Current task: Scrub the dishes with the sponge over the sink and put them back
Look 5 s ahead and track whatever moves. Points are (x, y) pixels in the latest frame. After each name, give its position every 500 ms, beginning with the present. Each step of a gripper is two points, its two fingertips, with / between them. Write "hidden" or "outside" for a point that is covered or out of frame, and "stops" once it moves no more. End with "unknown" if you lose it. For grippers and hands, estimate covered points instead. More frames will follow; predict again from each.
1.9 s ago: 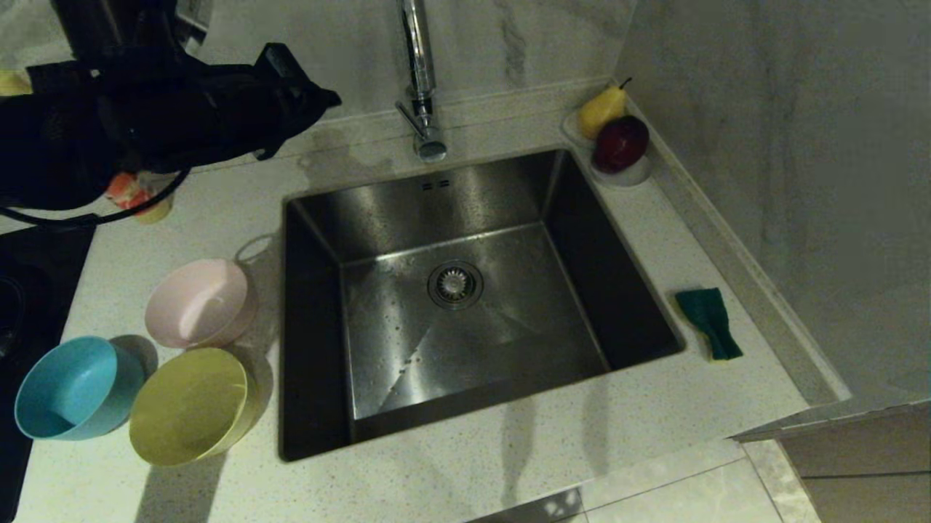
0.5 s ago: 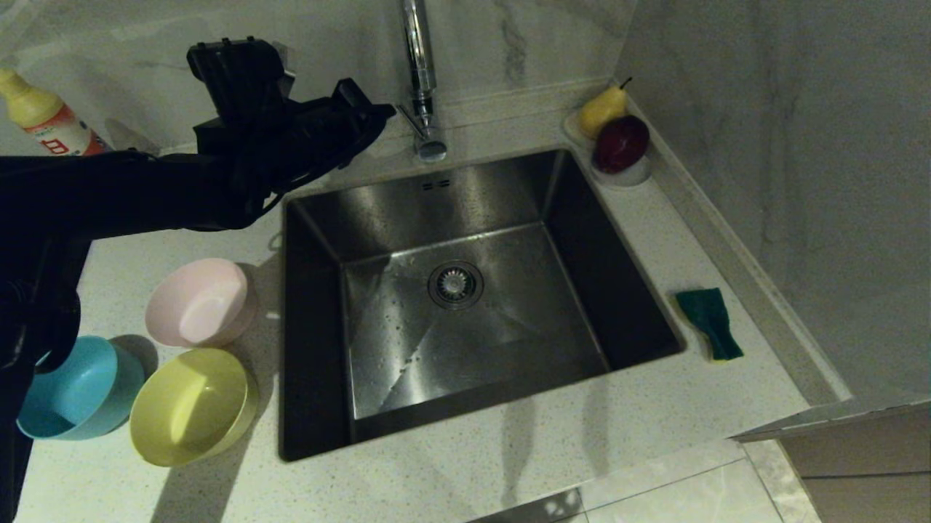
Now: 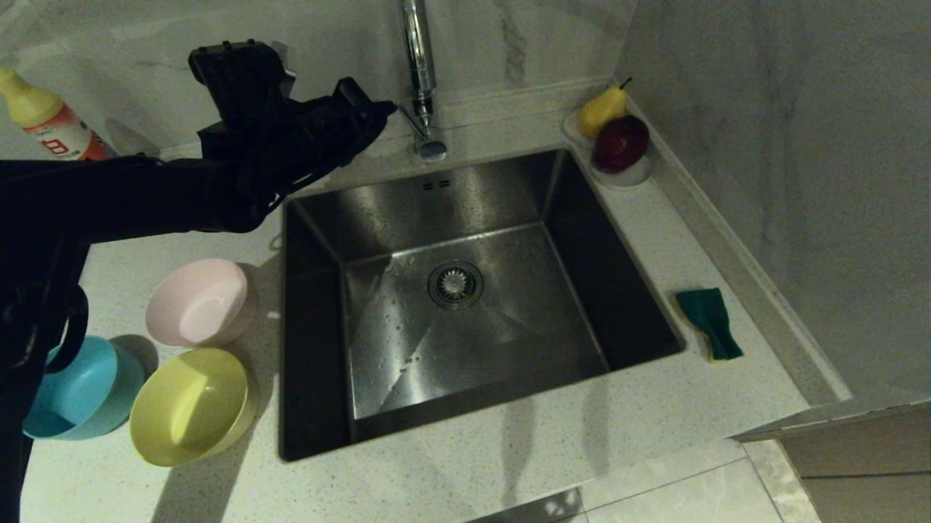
chrome faucet lever: (412, 119) (412, 119) (412, 120) (413, 122) (414, 128) (415, 135) stops
robot's left gripper: (389, 108)/(390, 107) (387, 101)/(387, 101) (391, 94)/(392, 93) (399, 103)/(400, 102) (400, 110)/(400, 109) (404, 122)/(404, 121) (389, 101)/(389, 101) (340, 83)/(341, 82) (208, 97)/(209, 97) (3, 169)/(4, 168) outside

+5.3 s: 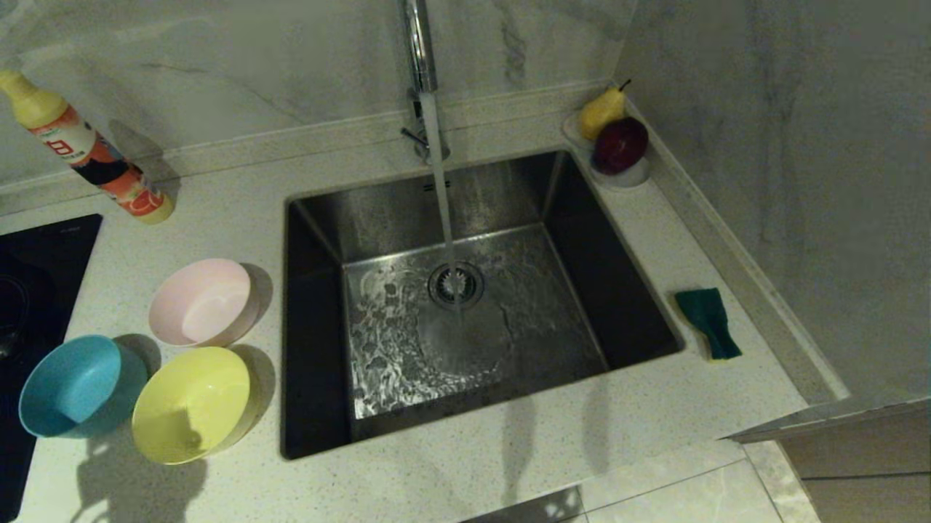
robot's right gripper: outside outside outside outside outside outside outside outside (846, 362)/(847, 362) (764, 370)/(791, 362) (720, 386)/(776, 372)

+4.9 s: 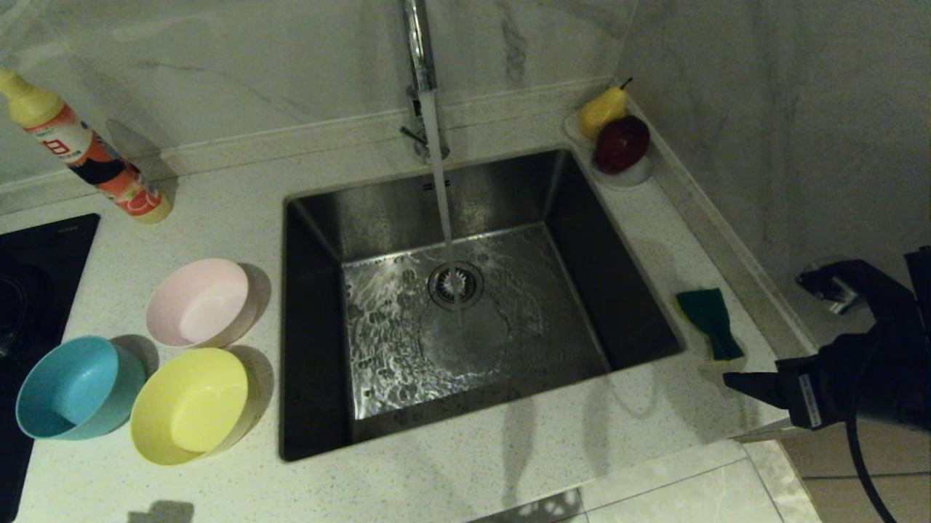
green and yellow sponge: (708, 324) (708, 324) (708, 324) (708, 324) (708, 324) (708, 324) (708, 324) (706, 323) (710, 319) (727, 299) (712, 291)
robot's right gripper: (728, 381)/(779, 368) (701, 382)/(764, 367) (690, 384)/(756, 367) (685, 378)/(752, 360) (686, 372)/(752, 351) (684, 373)/(749, 353) (686, 370)/(740, 353) (711, 361)/(712, 361) (714, 357)/(716, 356) (737, 337)/(739, 336) (721, 337)/(722, 336)

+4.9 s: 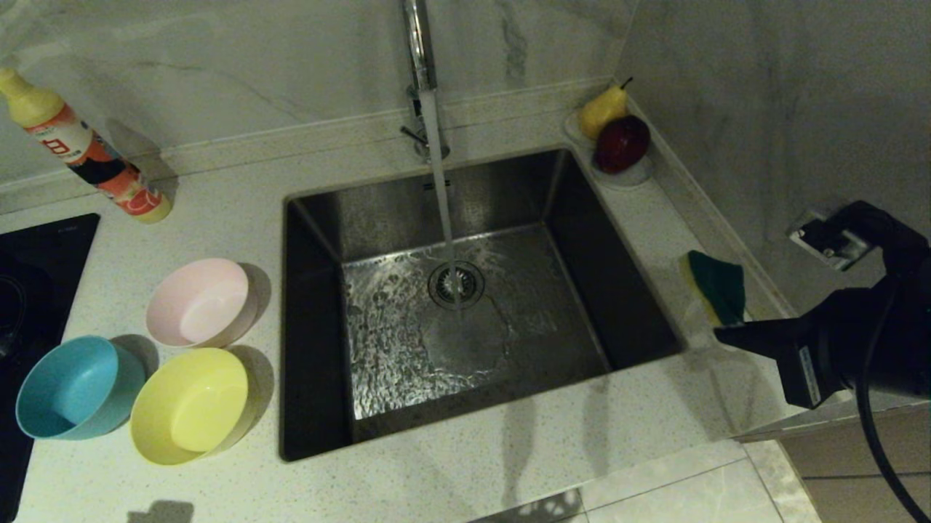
green and yellow sponge: (714, 292) (696, 287) (681, 294) (666, 303) (649, 309) (646, 296) (653, 285) (644, 289) (632, 298) (627, 304) (622, 308)
robot's left gripper: outside outside outside outside outside outside outside outside (32, 262)/(34, 262) (3, 317)/(4, 316) outside/(18, 363)
robot's right gripper: (721, 338)/(723, 337) (709, 336)/(710, 335) (678, 364)/(680, 362) (667, 380)/(668, 378) (666, 369)/(667, 367) (659, 359)/(660, 357) (672, 342)/(673, 340) (658, 346)/(659, 344) (649, 355)/(650, 353) (642, 361)/(643, 359) (637, 363)/(639, 361)

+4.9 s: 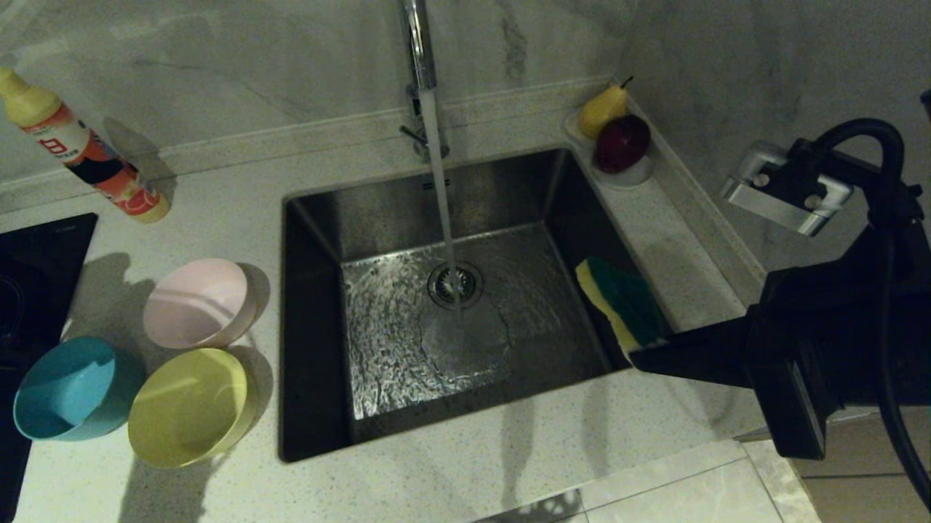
blue bowl: (80, 388) (80, 388) (80, 388) (80, 388) (80, 388) (78, 380) (66, 367) (26, 309) (37, 212) (152, 160) (312, 197)
robot's left gripper: outside/(14, 362) outside/(42, 372) (4, 450)/(77, 388) (19, 453)/(91, 385) (24, 459)/(96, 390) (43, 441)/(80, 405) (40, 408)/(42, 406) outside outside (135, 200)/(137, 198) (292, 229)/(294, 228)

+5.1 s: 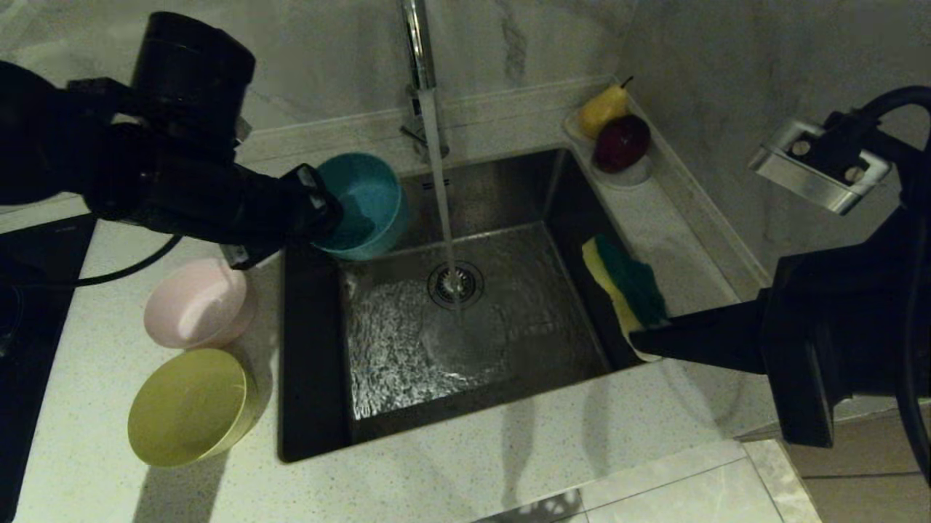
green and yellow sponge: (626, 288) (629, 289) (632, 291) (635, 294) (638, 297) (646, 299) (654, 302) (655, 301) (650, 304) (648, 308) (646, 311)
blue bowl: (355, 206) (386, 217) (417, 228) (436, 234) (430, 230) (415, 228) (375, 211) (328, 152) (290, 96) (265, 75) (239, 54)
robot's left gripper: (323, 235)/(325, 233) (383, 263)/(385, 262) (398, 260)/(400, 259) (405, 253)/(407, 252) (397, 246)/(399, 245) (387, 253)/(389, 252) (332, 226)/(335, 225) (289, 160)/(292, 160) (255, 83)/(258, 82) (200, 8)/(203, 7) outside
robot's right gripper: (637, 344)/(638, 343) (642, 348)/(643, 347) (645, 351)/(646, 349) (647, 350)/(648, 348) (651, 357)/(652, 355) (659, 356)/(660, 354) (668, 363)/(669, 361) (668, 362)/(669, 360) (663, 364)/(664, 362) (664, 369)/(665, 367) (659, 372)/(660, 370)

